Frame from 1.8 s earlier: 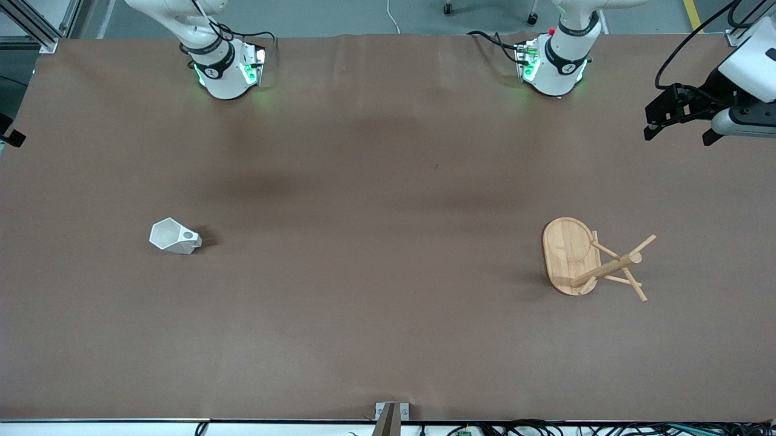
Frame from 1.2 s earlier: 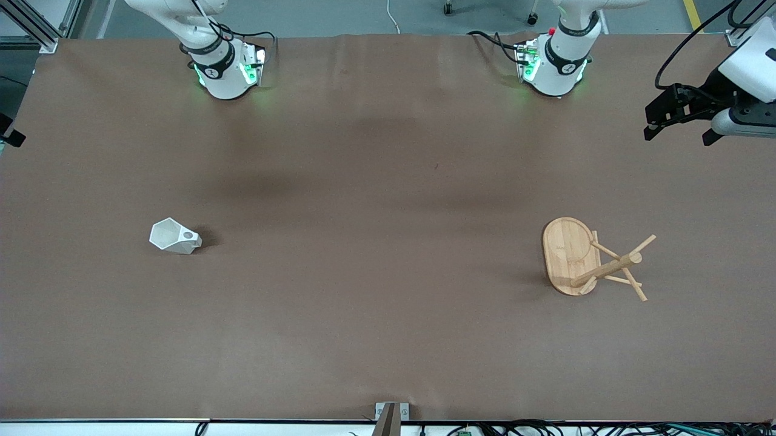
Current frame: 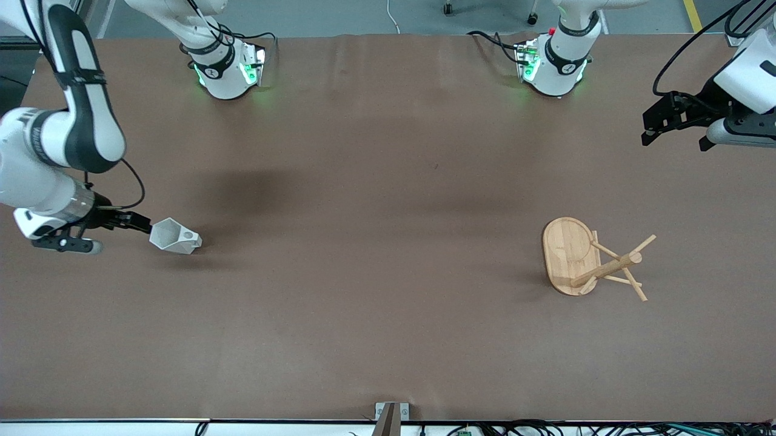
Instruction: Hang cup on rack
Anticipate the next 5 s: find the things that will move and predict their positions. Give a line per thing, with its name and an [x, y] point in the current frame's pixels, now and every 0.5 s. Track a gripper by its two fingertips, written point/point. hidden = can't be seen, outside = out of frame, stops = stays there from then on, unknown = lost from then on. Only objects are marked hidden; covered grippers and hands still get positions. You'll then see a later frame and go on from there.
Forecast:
white faceted cup: [175, 236] [175, 236] [175, 236] [175, 236] [178, 233] [189, 225] [258, 203] [316, 182] [354, 172] [367, 171] [367, 170]
robot's left gripper: [646, 142]/[699, 147] [645, 140]/[699, 145] [645, 140]/[698, 145] [645, 140]/[698, 145] [637, 138]/[691, 144] [625, 136]/[678, 144] [586, 127]/[637, 139] [461, 93]/[503, 120] [378, 75]/[411, 112] [382, 124]/[402, 166] [384, 139]/[400, 181]
robot's right gripper: [112, 226]/[146, 229] [134, 234]/[166, 235] [145, 239]/[168, 238] [156, 238]/[164, 238] [158, 239]/[159, 239] [172, 230]/[174, 230] [248, 209]/[248, 209] [315, 182]/[316, 182] [356, 175]/[357, 174] [362, 172]/[363, 171] [363, 171]/[363, 171]

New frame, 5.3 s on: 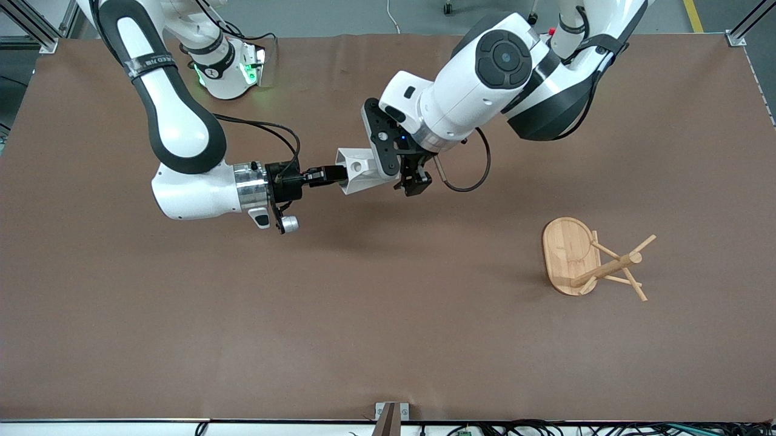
white faceted cup: [367, 170] [367, 166] [366, 167] [365, 169] [365, 172] [364, 176] [381, 203] [447, 254] [513, 273] [533, 255] [542, 240]
robot's left gripper: [385, 143]/[398, 185] [377, 141]/[388, 182] [370, 147]/[381, 186] [370, 152]/[378, 185] [371, 155]/[380, 188] [374, 158]/[381, 191] [385, 178]/[402, 207] [439, 231]/[470, 248] [502, 256]/[536, 265] [517, 237]/[550, 243] [529, 220]/[560, 230]
robot's right gripper: [363, 170]/[364, 170] [364, 166]/[364, 166] [363, 168]/[363, 167] [362, 170]/[362, 169] [354, 170]/[362, 166] [308, 190]/[321, 188] [165, 208]/[193, 209] [26, 187]/[70, 194] outside/[38, 142] outside/[25, 143] outside/[23, 152]

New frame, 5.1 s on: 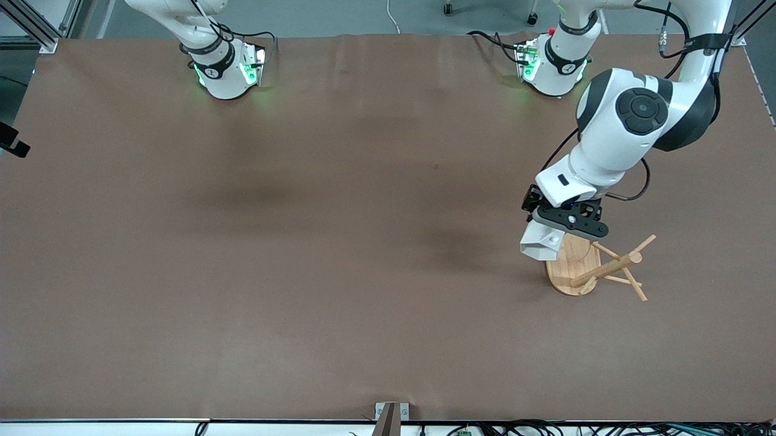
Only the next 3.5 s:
white faceted cup: [543, 239] [558, 244] [568, 245] [581, 248] [589, 253] [592, 264] stops
robot's left gripper: [531, 220]/[562, 230] [548, 224]/[579, 236] [557, 225]/[587, 237] [569, 228]/[599, 239] [577, 233]/[607, 244] [575, 234]/[612, 248] [601, 206]/[646, 217] [646, 174]/[700, 184]

